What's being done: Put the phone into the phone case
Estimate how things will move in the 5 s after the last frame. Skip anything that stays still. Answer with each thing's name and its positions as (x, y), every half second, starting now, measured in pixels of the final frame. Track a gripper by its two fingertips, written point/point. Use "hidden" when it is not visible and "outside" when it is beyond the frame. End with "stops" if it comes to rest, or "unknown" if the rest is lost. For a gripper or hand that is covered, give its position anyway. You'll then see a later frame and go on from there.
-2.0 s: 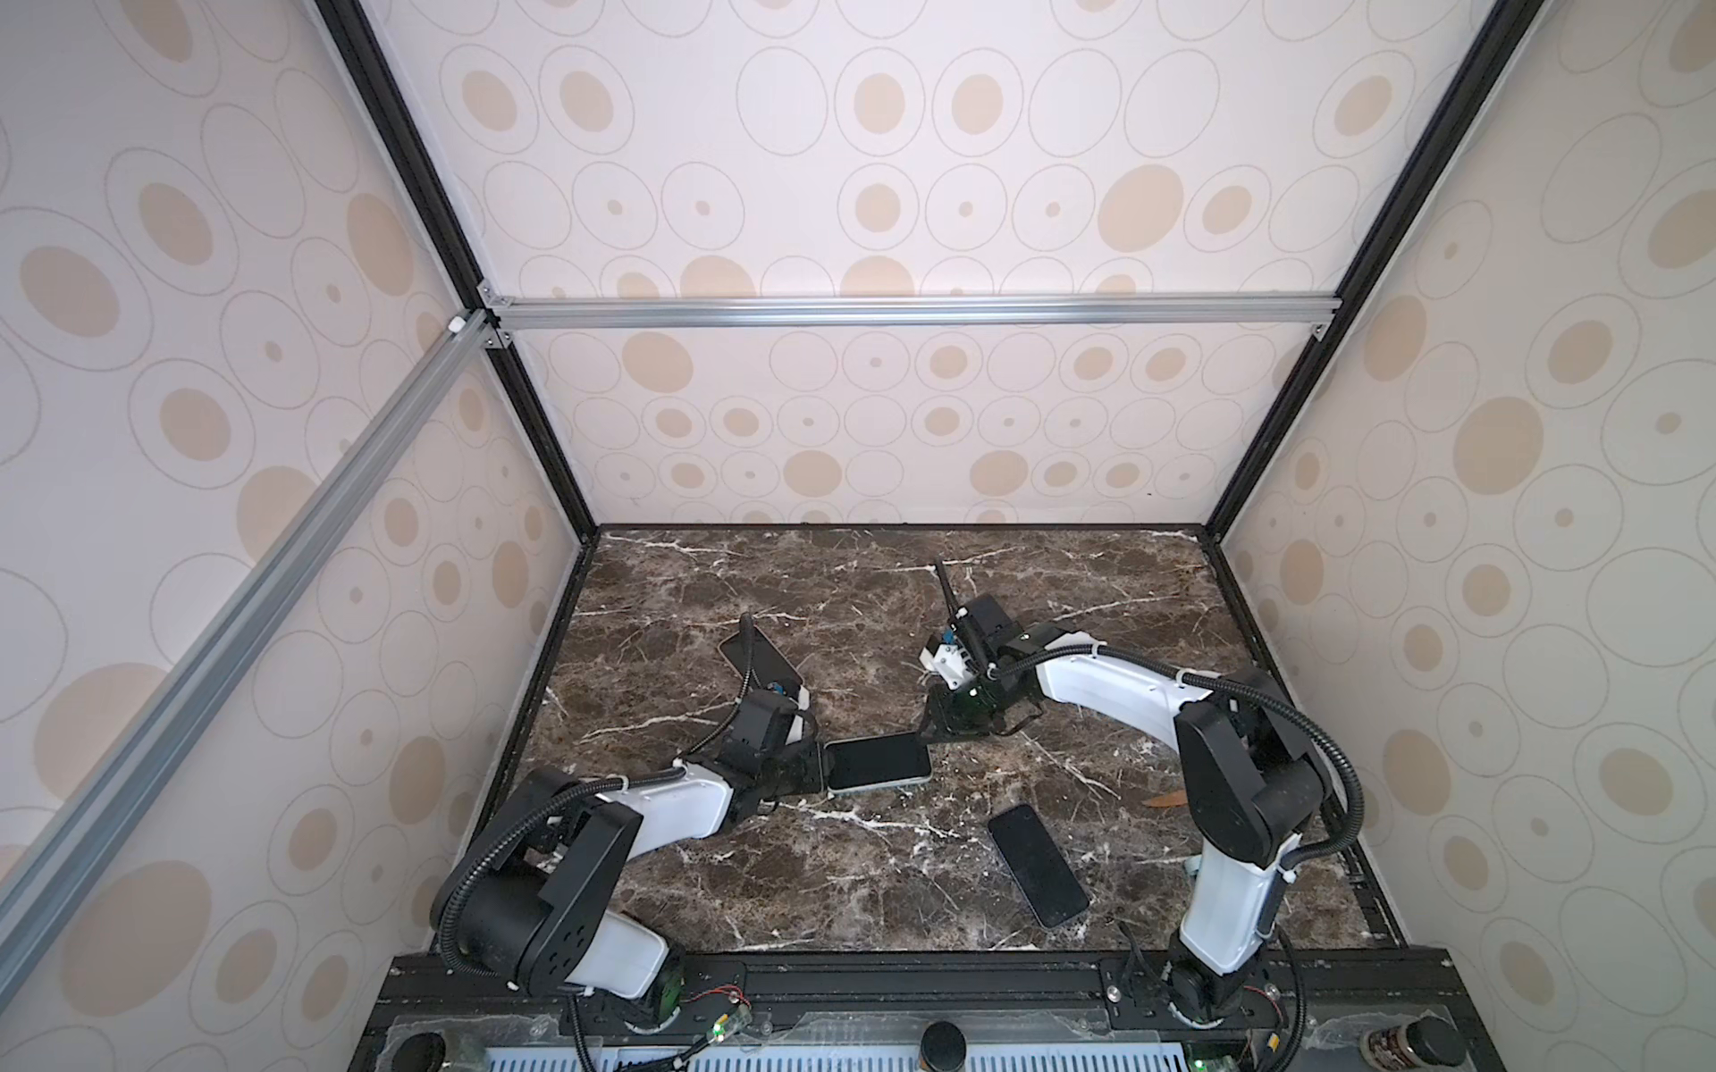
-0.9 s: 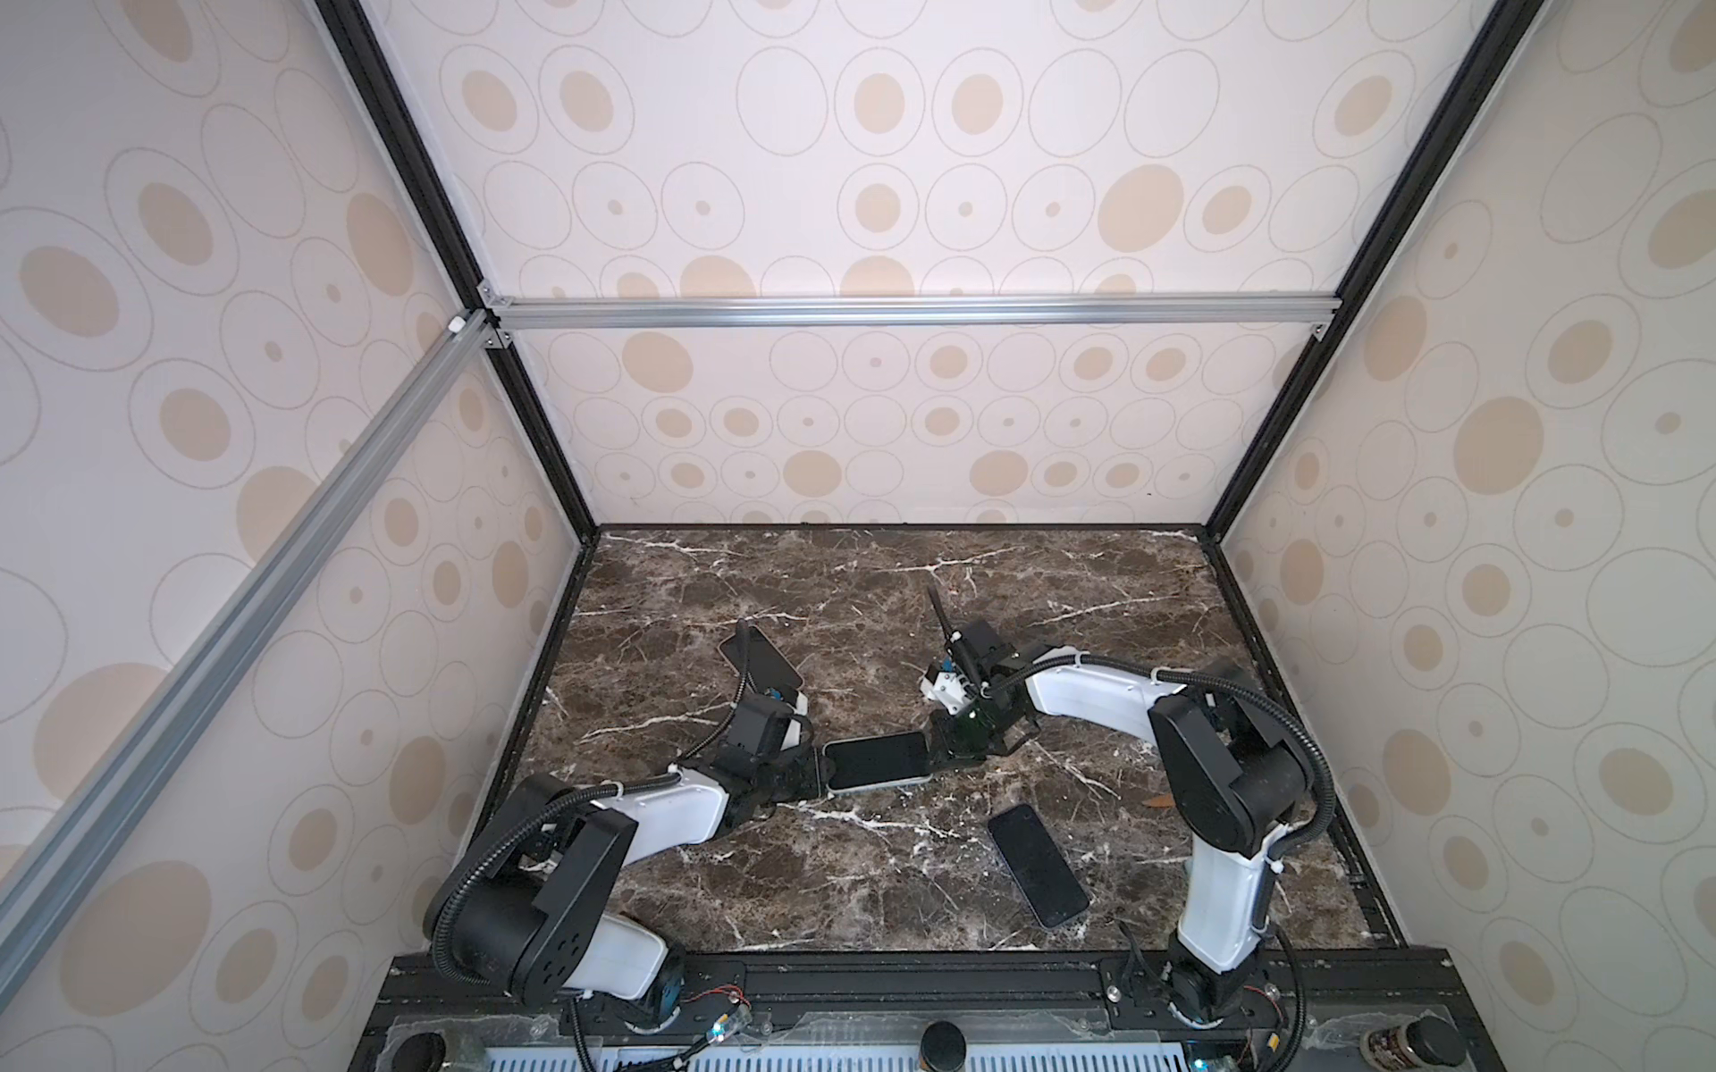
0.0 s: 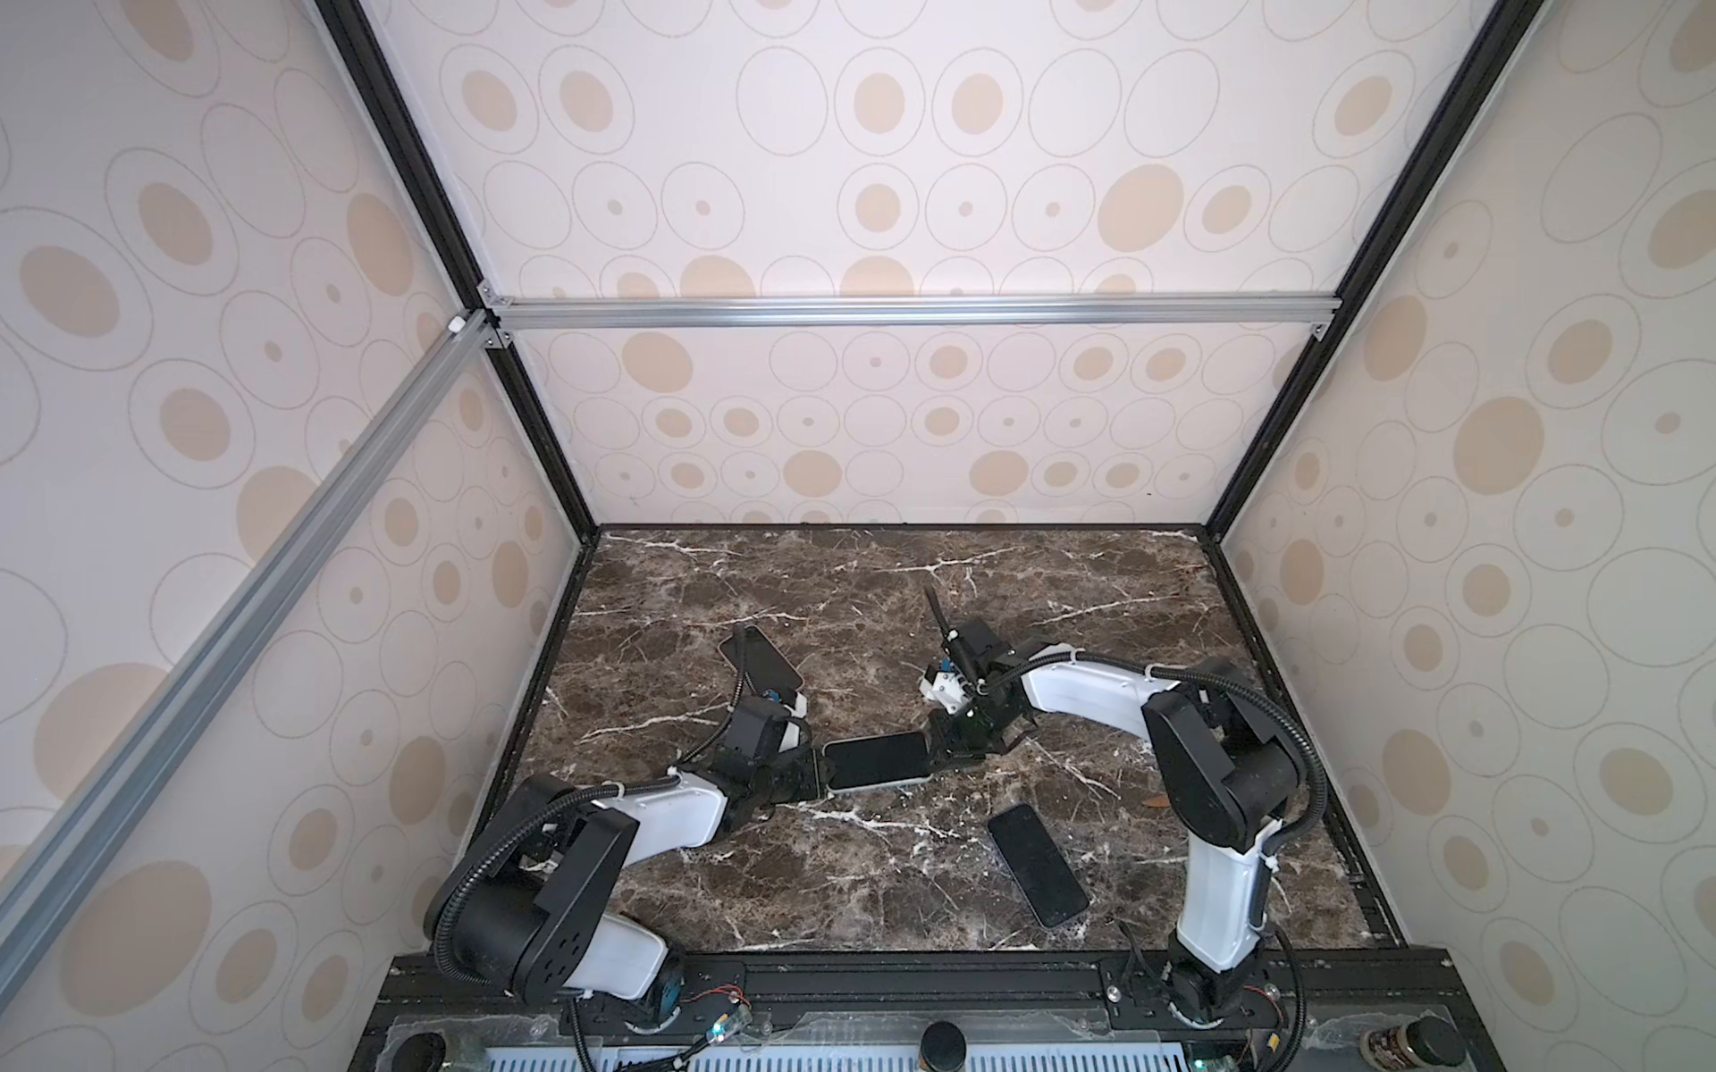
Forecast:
robot's right gripper: (931, 776)/(934, 776) (930, 777)/(934, 776) (925, 772)/(932, 769) (914, 764)/(932, 754) (912, 754)/(933, 743) (919, 739)/(941, 733) (923, 737)/(944, 735) (926, 737)/(943, 736) (919, 747)/(929, 746) stops

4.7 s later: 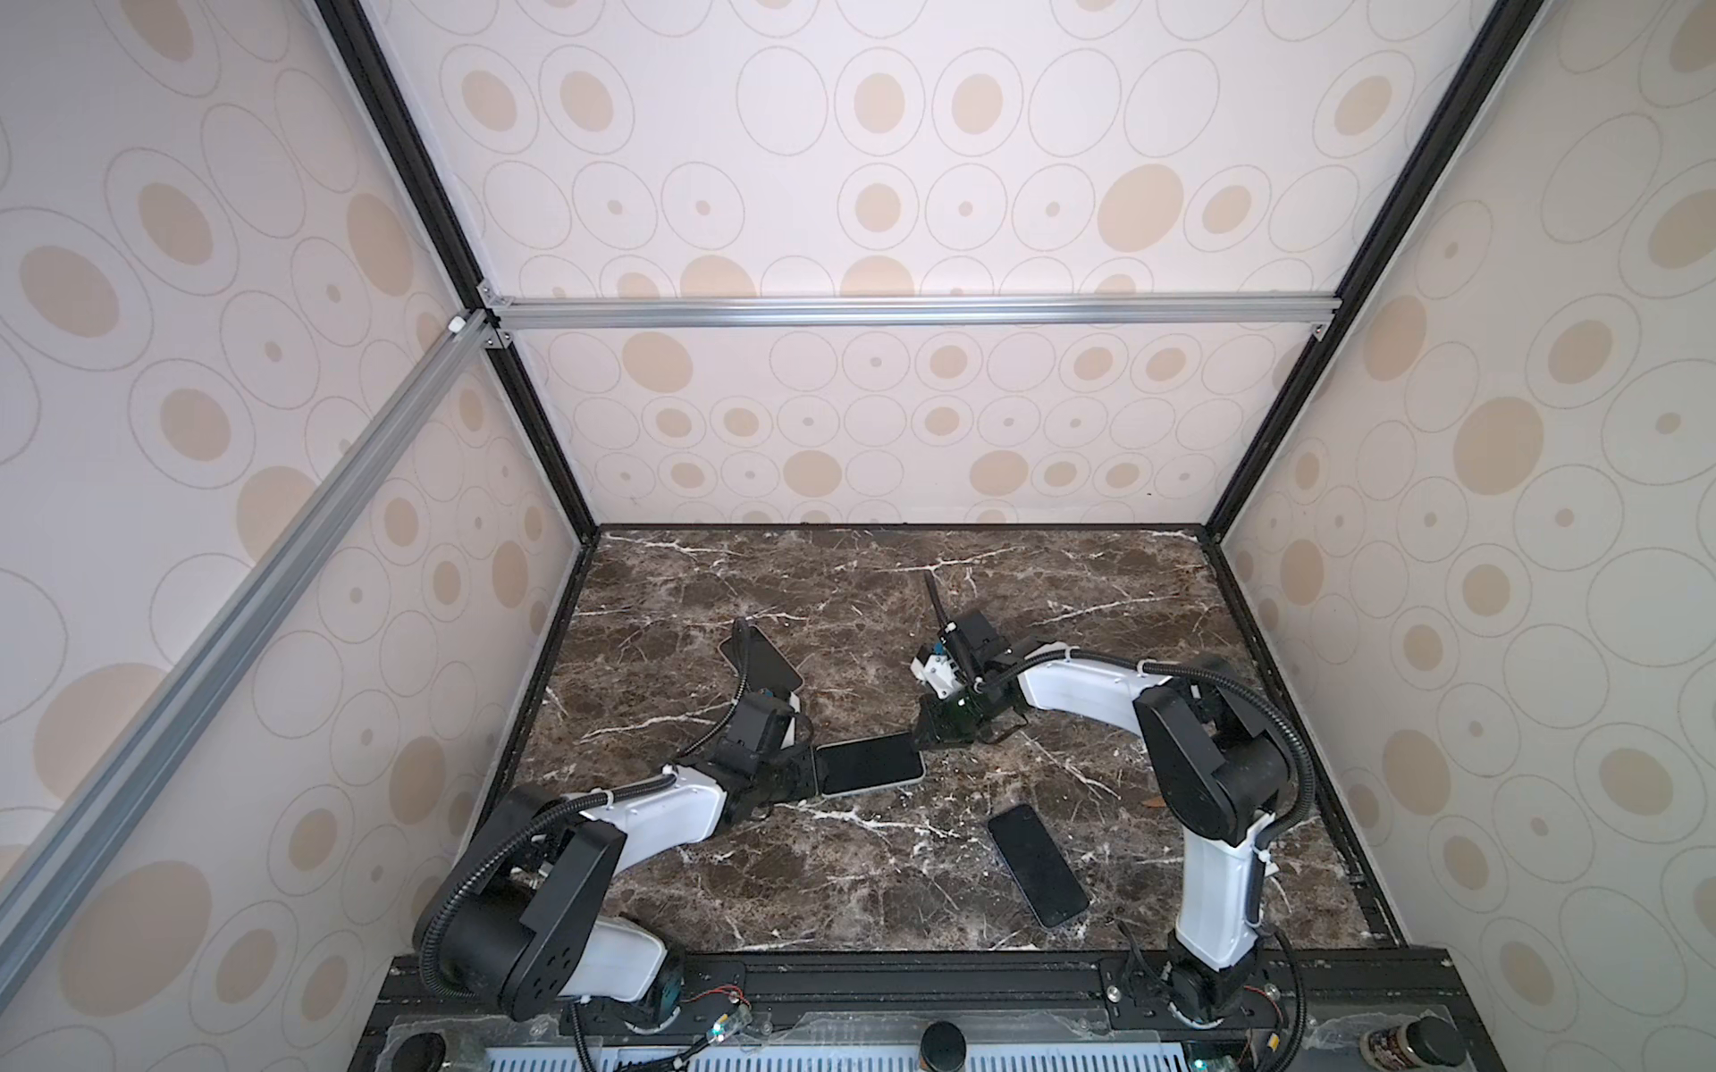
robot's left gripper: (816, 773)/(826, 770) (817, 773)/(827, 770) (805, 772)/(817, 769) (761, 698)/(785, 696) (735, 696)/(766, 697) stops
robot's right gripper: (915, 745)/(921, 745) (909, 742)/(914, 741) (902, 742)/(917, 737) (850, 755)/(887, 710) (867, 782)/(886, 723) (879, 803)/(885, 741) (877, 802)/(878, 739) (883, 809)/(881, 747) (882, 804)/(879, 743) stops

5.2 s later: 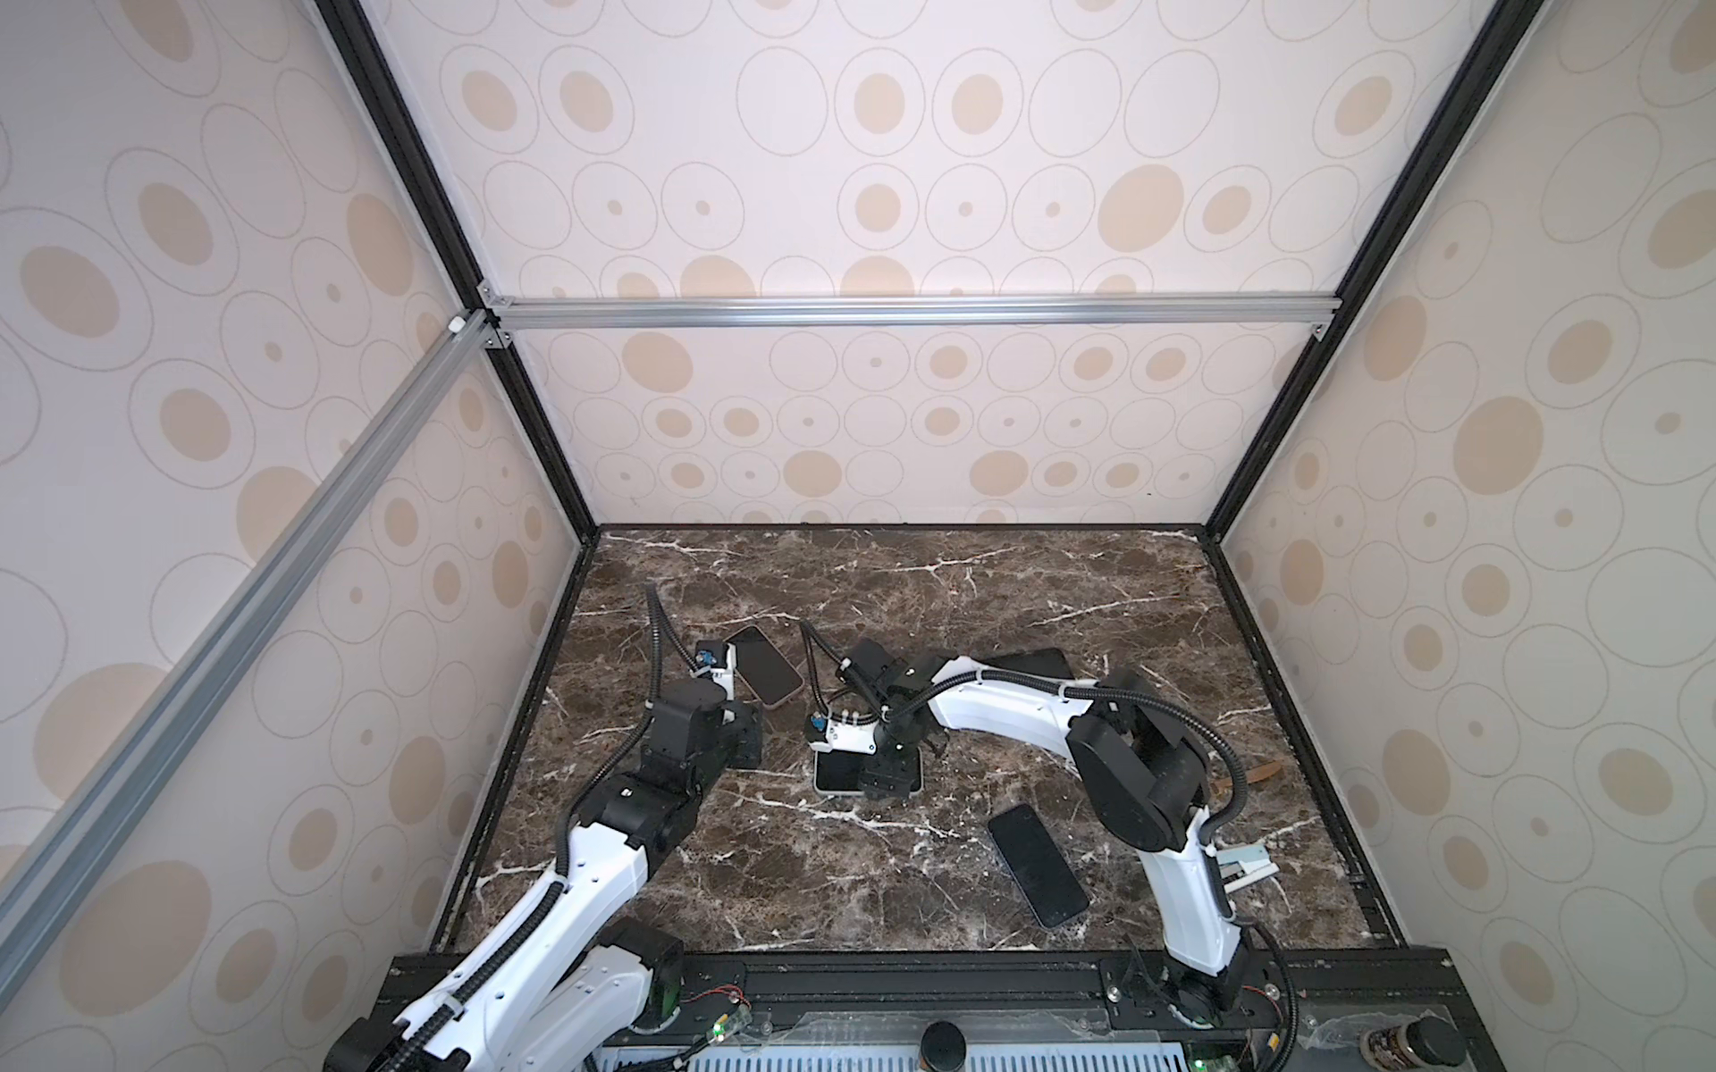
phone in pale case: (866, 769) (866, 752) (856, 718) (847, 683) (850, 670) (846, 649) stops
robot's left gripper: (728, 705)/(759, 705) (723, 699)/(755, 699) (720, 699)/(752, 698) (719, 699)/(752, 699) (716, 698)/(748, 696) (711, 697)/(744, 695) (701, 691)/(735, 688) (702, 693)/(741, 691) (720, 681)/(763, 683) (753, 684)/(794, 690) (764, 686)/(804, 694)
robot's right gripper: (873, 794)/(878, 747) (868, 778)/(882, 735) (847, 731)/(874, 697) (832, 699)/(867, 674) (830, 687)/(870, 669) (812, 647)/(864, 640) (808, 617)/(864, 608) (809, 624)/(860, 599) (804, 631)/(849, 596) (809, 630)/(854, 593) (829, 628)/(877, 591)

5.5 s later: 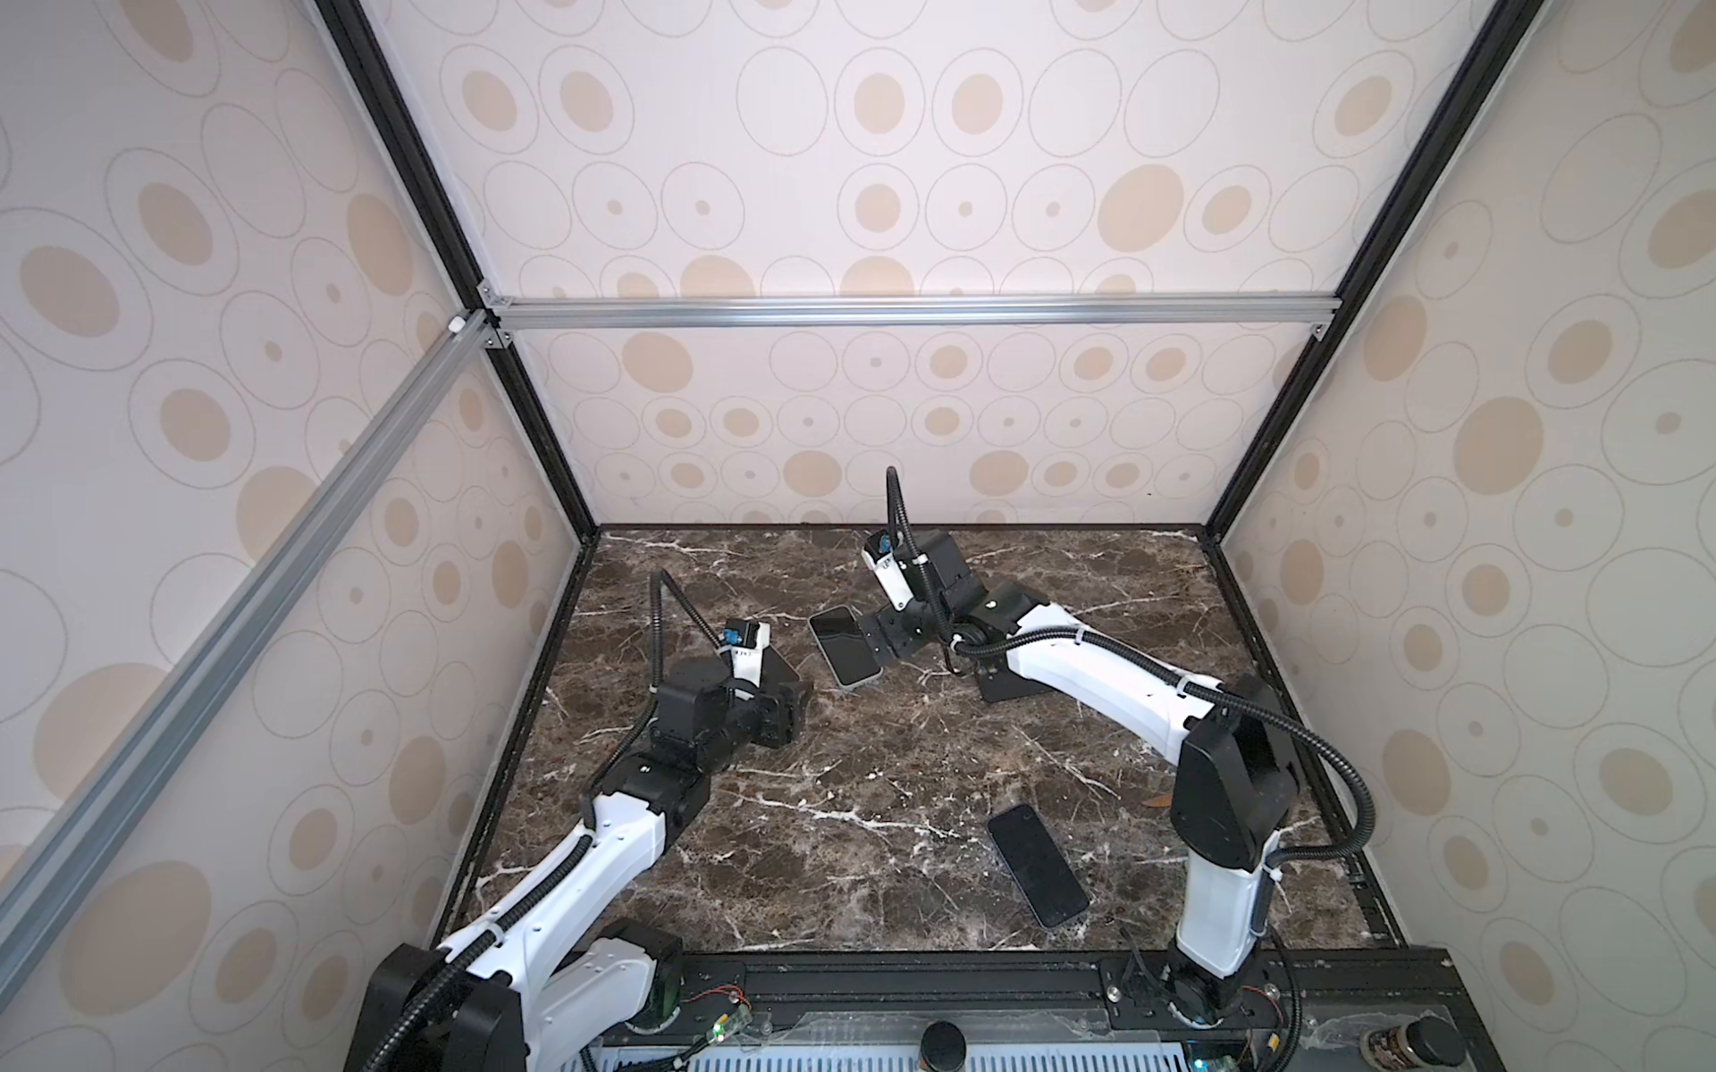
black phone case: (1024, 675) (1024, 675) (1024, 675) (1012, 678) (999, 682) (983, 691) (971, 702) (970, 703) (962, 713) (947, 732) (941, 740)
robot's left gripper: (772, 678)/(811, 684) (806, 655)/(844, 662) (834, 631)/(869, 636) (829, 644)/(865, 650) (820, 635)/(858, 641) (816, 636)/(854, 642) (814, 635)/(853, 642) (813, 634)/(852, 641) (793, 617)/(834, 623) (785, 621)/(828, 629) (808, 638)/(847, 651)
robot's right gripper: (862, 629)/(914, 593) (947, 618)/(1007, 602) (986, 659)/(1039, 661) (975, 682)/(1025, 684) (952, 685)/(998, 688) (905, 713)/(949, 713) (895, 718)/(939, 717) (899, 709)/(942, 700) (885, 737)/(926, 730) (864, 756)/(900, 750) (856, 726)/(889, 708)

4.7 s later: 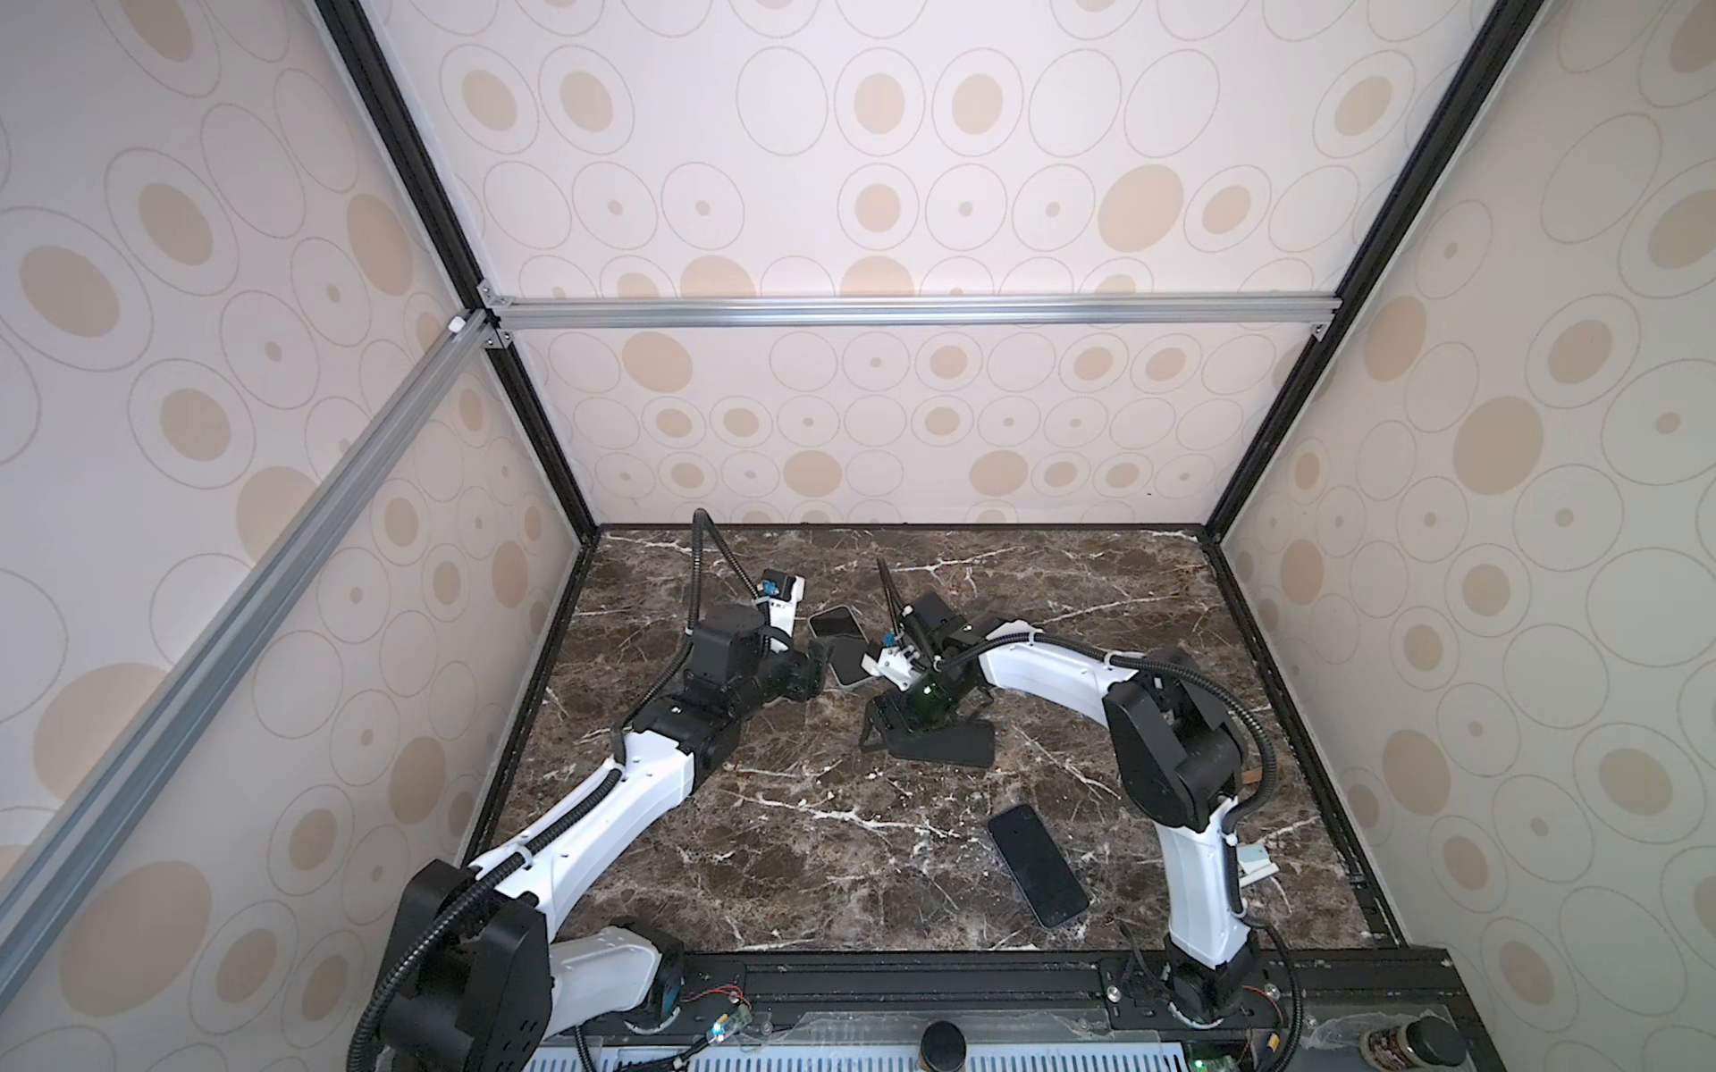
dark blue-edged phone: (1038, 866) (1038, 866) (1038, 866) (1038, 866) (1038, 866) (1038, 866) (1033, 866) (1018, 846) (993, 813) (972, 788) (958, 772)
robot's left gripper: (793, 631)/(835, 641) (816, 646)/(853, 660) (824, 649)/(861, 666) (852, 651)/(886, 669) (882, 673)/(914, 693) (876, 673)/(909, 693) (872, 669)/(906, 689) (872, 669)/(906, 689) (909, 688)/(938, 702) (931, 724)/(953, 730) (947, 733)/(949, 733)
robot's right gripper: (863, 748)/(898, 737) (853, 717)/(886, 697) (862, 699)/(898, 676) (946, 744)/(1002, 727) (1016, 859)/(1082, 845) (1013, 894)/(1073, 875) (1016, 894)/(1062, 877) (1006, 871)/(1050, 853) (988, 841)/(1028, 817) (960, 807)/(998, 777) (952, 798)/(988, 766)

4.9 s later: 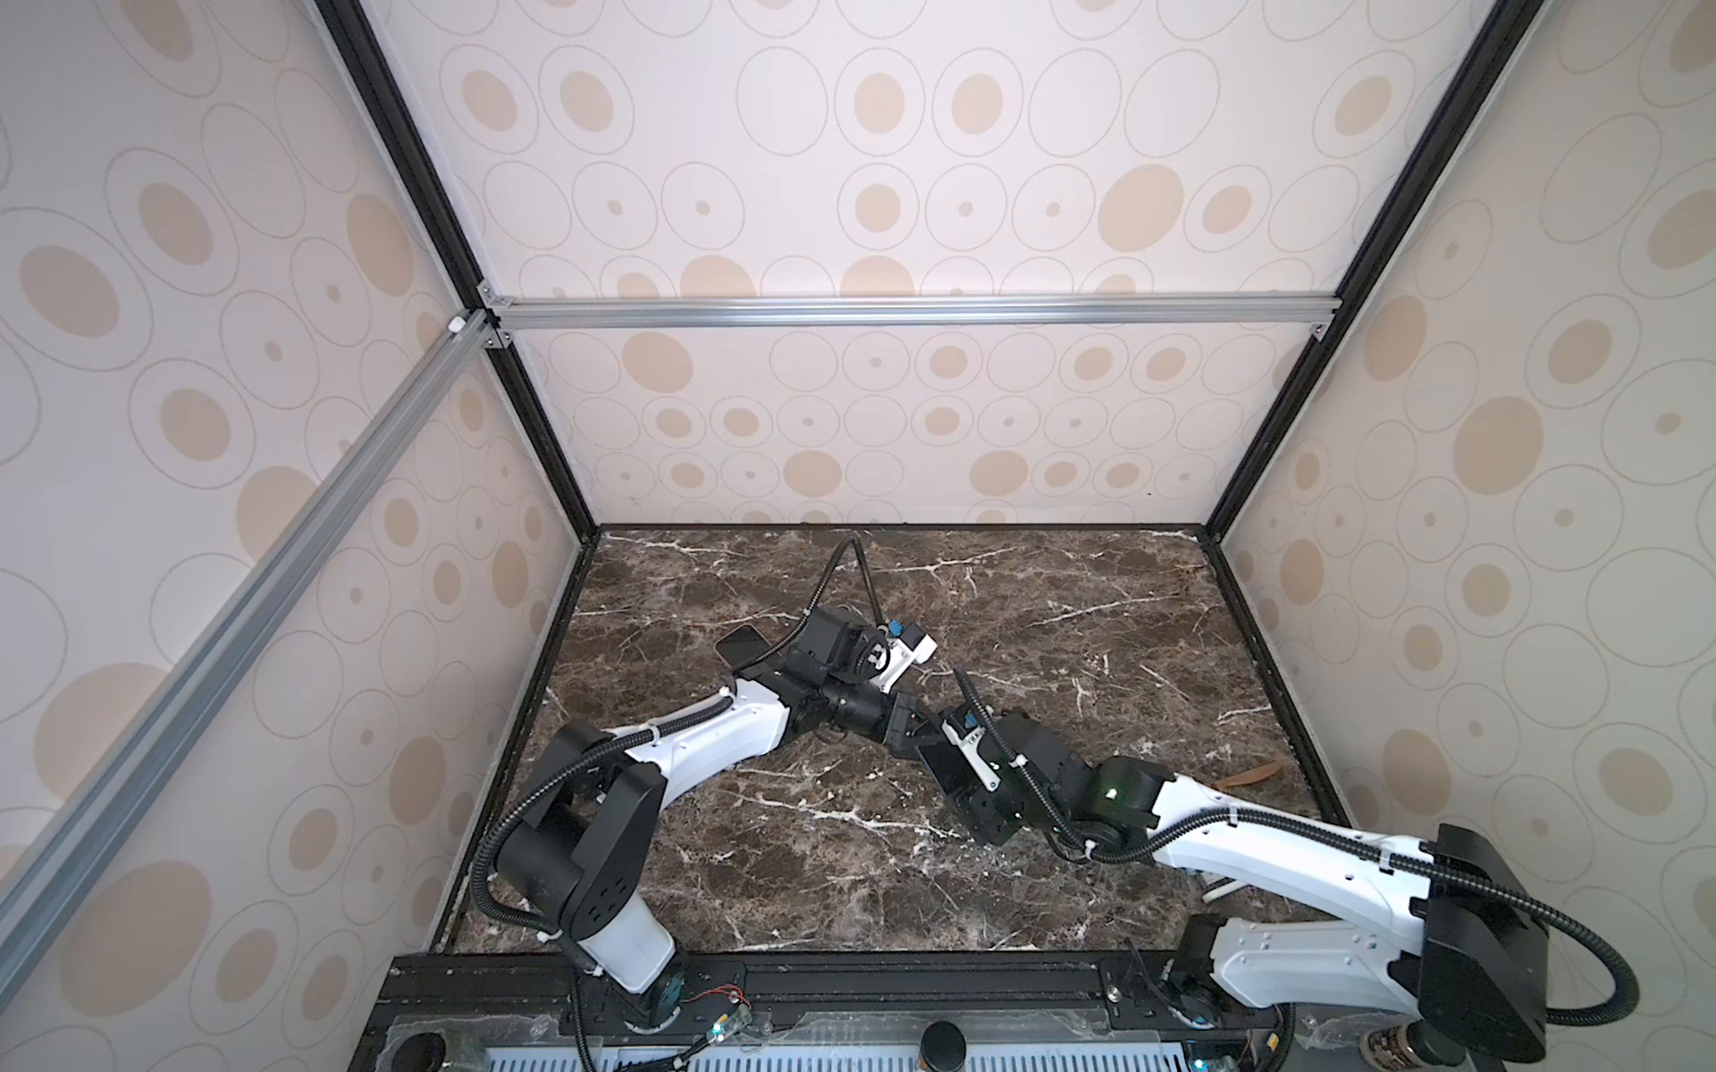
dark blue-edged phone: (960, 777) (940, 693) (917, 593) (910, 584) (907, 599) (919, 601) (980, 650) (983, 693) (972, 722) stops
robot's left gripper: (946, 735)/(948, 735) (920, 673)/(922, 674) (870, 575)/(871, 576) (858, 578)/(858, 580) (853, 595)/(853, 597) (838, 581)/(843, 599) (806, 596)/(838, 595) (848, 660)/(880, 660) (865, 672)/(896, 676) (882, 664)/(913, 674) (877, 682)/(907, 688)
robot's right gripper: (951, 799)/(988, 768) (922, 730)/(979, 686) (936, 615)/(964, 583) (925, 613)/(928, 594) (935, 616)/(934, 604) (939, 610)/(939, 608) (998, 647)/(1000, 646) (1001, 704)/(1004, 704) (980, 723)/(983, 724) (983, 714)/(986, 714) (963, 720)/(966, 720)

